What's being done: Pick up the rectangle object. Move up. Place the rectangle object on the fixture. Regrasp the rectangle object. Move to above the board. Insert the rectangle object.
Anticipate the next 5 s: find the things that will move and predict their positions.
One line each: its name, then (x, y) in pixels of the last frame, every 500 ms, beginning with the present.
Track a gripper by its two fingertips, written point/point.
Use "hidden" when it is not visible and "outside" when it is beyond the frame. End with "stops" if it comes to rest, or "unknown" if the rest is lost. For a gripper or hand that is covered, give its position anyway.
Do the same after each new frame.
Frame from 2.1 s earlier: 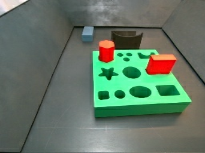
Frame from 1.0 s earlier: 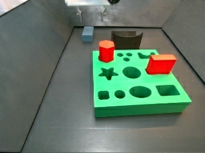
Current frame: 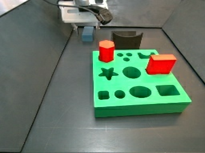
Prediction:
blue rectangular block: (88, 34) (87, 34) (87, 33) (86, 33) (86, 24) (85, 16) (85, 6) (84, 0) hidden hidden (112, 0)
gripper: (96, 35)/(80, 36) (92, 36)/(84, 37) (91, 36)/(84, 37) (91, 36)/(83, 36) (91, 27)/(83, 28) (91, 19)/(83, 20) (91, 8)/(82, 8) outside outside outside outside

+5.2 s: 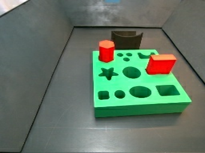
blue rectangular block: (112, 0) (120, 2) (128, 4) (128, 16) (127, 30) (127, 34) stops
gripper: outside (127, 4)/(117, 4) (134, 4)/(124, 4) (134, 17)/(124, 17) (132, 33)/(124, 33) (132, 34)/(124, 34) (139, 31)/(120, 31) (143, 15)/(122, 15) (147, 2)/(124, 1) (147, 2)/outside (146, 2)/outside

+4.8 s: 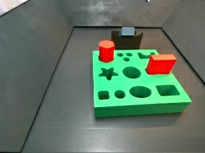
blue rectangular block: (127, 34) (127, 34) (127, 34) (127, 34) (127, 34) (127, 34) (127, 34) (126, 34) (127, 32) (131, 24) (137, 8)
gripper: (147, 2)/outside (146, 1)/outside outside outside outside (139, 8)/(118, 7) (136, 23)/(117, 23) (135, 31)/(117, 32) (136, 31)/(117, 32) (136, 22)/(127, 22) (144, 5)/(134, 4)

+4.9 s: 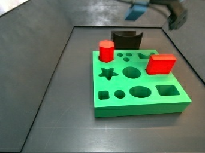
blue rectangular block: (136, 11) (140, 0) (133, 0) (117, 0) (102, 0) (102, 2) (115, 8) (131, 16) (148, 23) (158, 32) (166, 40)
gripper: (142, 8)/(133, 7) outside outside outside outside outside outside (145, 10)/(124, 10) (158, 5)/(135, 7) (166, 10)/(143, 12) (171, 26)/(152, 29)

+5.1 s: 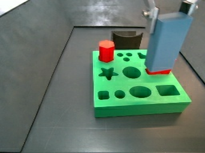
blue rectangular block: (168, 42) (177, 48) (182, 58) (183, 61) (183, 64) (184, 66) (179, 68) (177, 71) stops
gripper: (174, 29)/(155, 31) (183, 32)/(165, 35) (188, 48)/(171, 51) (193, 64)/(176, 67) (192, 60)/(176, 63) (189, 55)/(173, 58) (184, 56)/(168, 59) (183, 60)/(166, 63) (181, 61)/(165, 64) (182, 61)/(166, 64) (182, 60)/(166, 64)

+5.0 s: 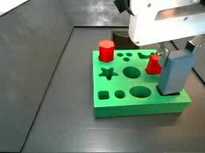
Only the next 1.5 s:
blue rectangular block: (176, 72) (172, 76) (169, 82) (170, 83)
red hexagonal peg: (106, 52) (105, 52) (103, 53) (103, 54)
gripper: (182, 60)/(166, 64) (176, 65)/(160, 68) (175, 72)/(160, 74) (177, 73)/(161, 76)

